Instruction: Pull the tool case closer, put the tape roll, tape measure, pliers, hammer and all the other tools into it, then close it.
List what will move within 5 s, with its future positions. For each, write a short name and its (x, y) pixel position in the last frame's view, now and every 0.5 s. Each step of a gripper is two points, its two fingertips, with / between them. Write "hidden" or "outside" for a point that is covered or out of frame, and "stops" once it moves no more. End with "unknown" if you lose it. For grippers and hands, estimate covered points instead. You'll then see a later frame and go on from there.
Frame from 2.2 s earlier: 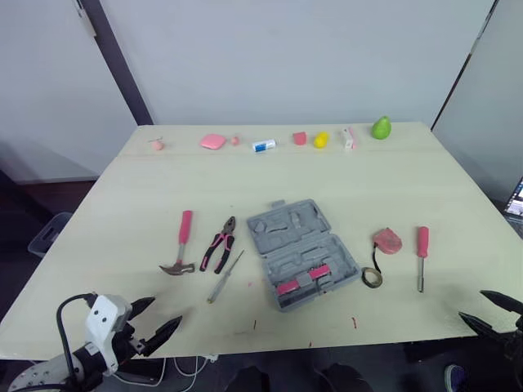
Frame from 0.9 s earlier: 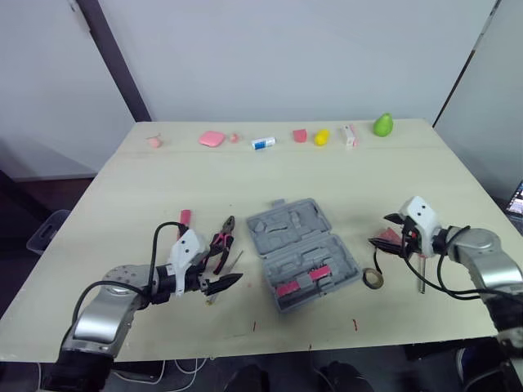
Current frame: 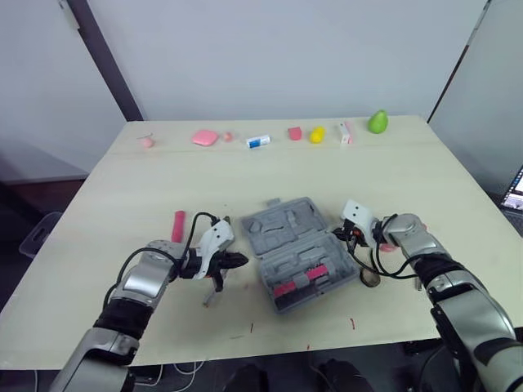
gray tool case: (300, 256) (295, 255) (295, 257) (299, 272) (301, 295) (299, 306) (301, 310) (303, 312) stops
left gripper: (245, 256)/(248, 261) (253, 256)/(256, 260) (255, 258)/(255, 263) (257, 271)/(257, 276) (256, 288)/(255, 293) (256, 295)/(253, 299) (258, 298)/(255, 302) (260, 300)/(257, 304) stops
right gripper: (333, 229)/(332, 233) (327, 230)/(326, 233) (326, 234)/(325, 237) (332, 249)/(330, 253) (337, 275)/(334, 278) (339, 290)/(337, 293) (341, 295)/(339, 298) (343, 297)/(341, 300) stops

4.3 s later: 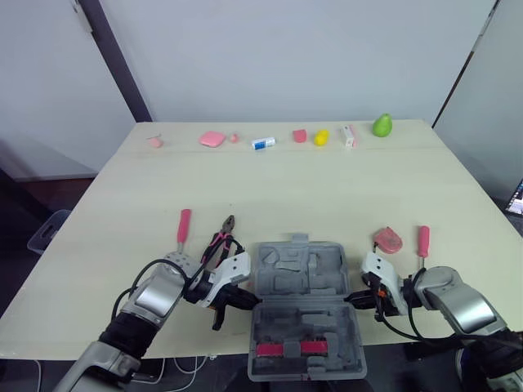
left gripper: (261, 301)/(259, 305) (261, 301)/(259, 305) (261, 301)/(259, 305) (261, 303)/(258, 308) (236, 287)/(235, 291) (202, 282)/(209, 291) (164, 284)/(182, 303) (174, 266)/(192, 294) (216, 249)/(225, 288) (243, 257)/(244, 303) (252, 259)/(252, 308)
right gripper: (346, 297)/(344, 300) (345, 297)/(344, 300) (345, 297)/(343, 300) (348, 298)/(346, 300) (378, 290)/(376, 293) (409, 287)/(401, 296) (440, 290)/(422, 309) (440, 280)/(421, 307) (416, 261)/(406, 296) (391, 263)/(386, 297) (375, 267)/(371, 290)

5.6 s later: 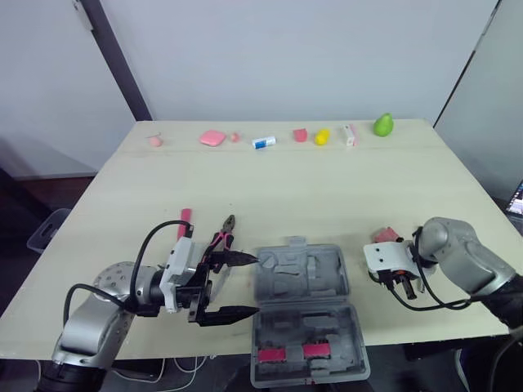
black tape roll: (378, 274) (321, 262) (265, 250) hidden hidden (262, 262) stops
left gripper: (260, 260)/(260, 310) (227, 257)/(237, 298) (195, 255)/(214, 287) (190, 253)/(211, 285) (192, 255)/(212, 287) (195, 257)/(214, 289) (195, 257)/(214, 290) (194, 258)/(212, 290) (194, 258)/(211, 291) (186, 262)/(206, 291) (155, 279)/(180, 301)
right gripper: (377, 265)/(374, 282) (321, 253)/(318, 270) (265, 242)/(262, 258) (263, 252)/(261, 269) (263, 253)/(261, 272) (262, 246)/(260, 266) (260, 246)/(258, 263) (260, 251)/(256, 262) (261, 248)/(256, 258) (288, 231)/(282, 242) (391, 252)/(378, 260)

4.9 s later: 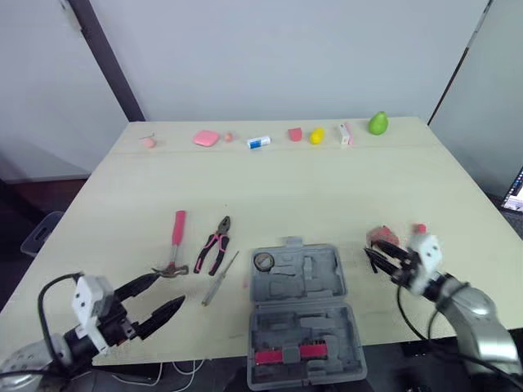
left gripper: (160, 274)/(185, 296) (135, 301)/(162, 320) (136, 297)/(164, 316) (179, 276)/(208, 296) (221, 257)/(245, 290) (239, 254)/(252, 296) (239, 250)/(251, 293) stops
right gripper: (373, 241)/(364, 248) (467, 295)/(438, 305) (475, 293)/(446, 307) (418, 256)/(397, 283) (397, 231)/(375, 251) (397, 238)/(371, 252) (386, 241)/(357, 253) (376, 244)/(348, 253) (373, 244)/(359, 250) (374, 247)/(364, 252) (379, 254)/(362, 260)

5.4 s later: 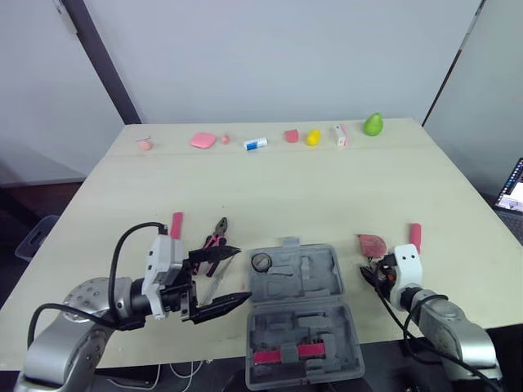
pink tape measure: (373, 246) (373, 246) (370, 267) (366, 296) (366, 304) (366, 308) stops
left gripper: (241, 251)/(253, 293) (246, 249)/(253, 296) (247, 256)/(250, 305) (245, 262)/(244, 315) (244, 261)/(243, 314) (244, 260)/(242, 313) (244, 260)/(243, 313) (244, 262)/(241, 317) (243, 265)/(238, 321) stops
right gripper: (383, 260)/(360, 267) (374, 262)/(371, 264) (369, 285)/(365, 287) (367, 317)/(364, 319) (381, 325)/(372, 340) (389, 314)/(380, 343) (380, 290)/(384, 332) (364, 290)/(377, 330) (355, 289)/(370, 327) stops

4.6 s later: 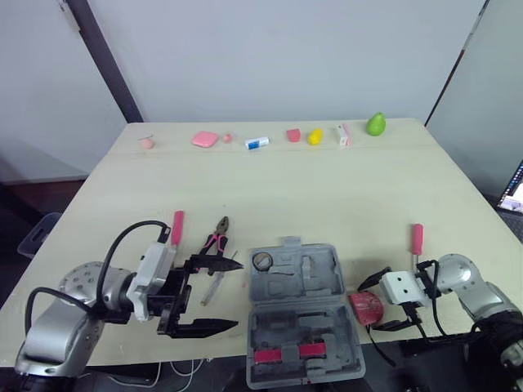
pink tape measure: (366, 308) (366, 309) (382, 283) (362, 259) (333, 258) (324, 258) stops
left gripper: (244, 267)/(239, 323) (244, 265)/(239, 321) (244, 261)/(241, 315) (240, 254)/(240, 305) (232, 253)/(234, 301) (230, 256)/(233, 304) (230, 256)/(234, 304) (230, 249)/(235, 296) stops
right gripper: (357, 290)/(372, 328) (360, 292)/(371, 325) (378, 268)/(384, 300) (360, 244)/(363, 274) (331, 245)/(333, 271) (324, 243)/(326, 270) (328, 231)/(332, 262) (319, 225)/(315, 252) (319, 240)/(313, 267) (318, 244)/(314, 256) (319, 249)/(316, 263)

